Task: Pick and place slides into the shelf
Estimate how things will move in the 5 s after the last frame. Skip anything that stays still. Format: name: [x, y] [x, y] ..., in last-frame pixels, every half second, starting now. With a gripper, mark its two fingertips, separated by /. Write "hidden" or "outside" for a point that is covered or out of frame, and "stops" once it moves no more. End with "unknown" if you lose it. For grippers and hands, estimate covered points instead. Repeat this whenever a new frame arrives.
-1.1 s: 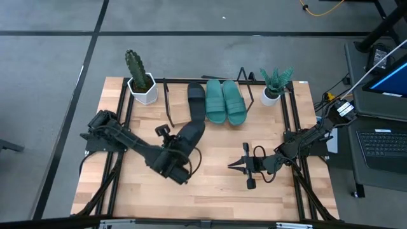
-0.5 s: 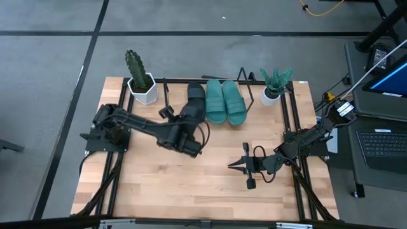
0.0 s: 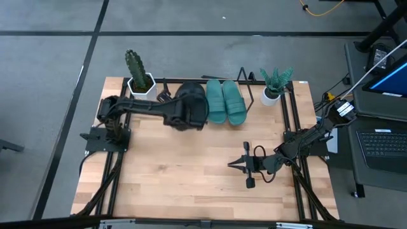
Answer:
black slide sandal: [186, 102] [181, 98] [179, 99] [178, 101] [178, 102] stops
robot's left gripper: [177, 101]/[177, 101] [173, 93]/[173, 93] [172, 92]/[172, 92] [173, 94]/[173, 94] [174, 96]/[174, 96] [173, 96]/[175, 98] [176, 97]/[179, 100] [178, 100]/[181, 103] [199, 103]/[200, 104] [201, 115]/[201, 115] [188, 127]/[188, 127]
robot's right gripper: [228, 166]/[228, 165] [225, 160]/[225, 159] [223, 155]/[223, 154] [223, 156]/[223, 154] [223, 156]/[223, 154] [223, 156]/[223, 154] [223, 156]/[223, 154] [223, 156]/[223, 154] [225, 153]/[225, 153] [242, 141]/[242, 141] [251, 144]/[251, 144]

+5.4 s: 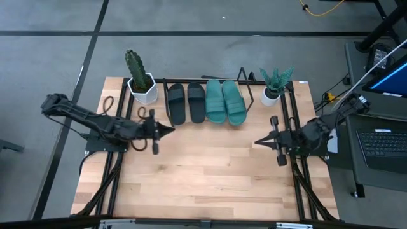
robot's left gripper: [176, 130]/[176, 130] [166, 130]/[166, 130] [164, 134]/[164, 134] [165, 134]/[165, 134] [166, 130]/[166, 130] stops
robot's right gripper: [255, 143]/[255, 143] [266, 137]/[266, 137] [262, 145]/[262, 145] [259, 147]/[259, 147] [259, 147]/[259, 146] [259, 147]/[259, 146] [258, 138]/[257, 138] [256, 136]/[256, 135] stops

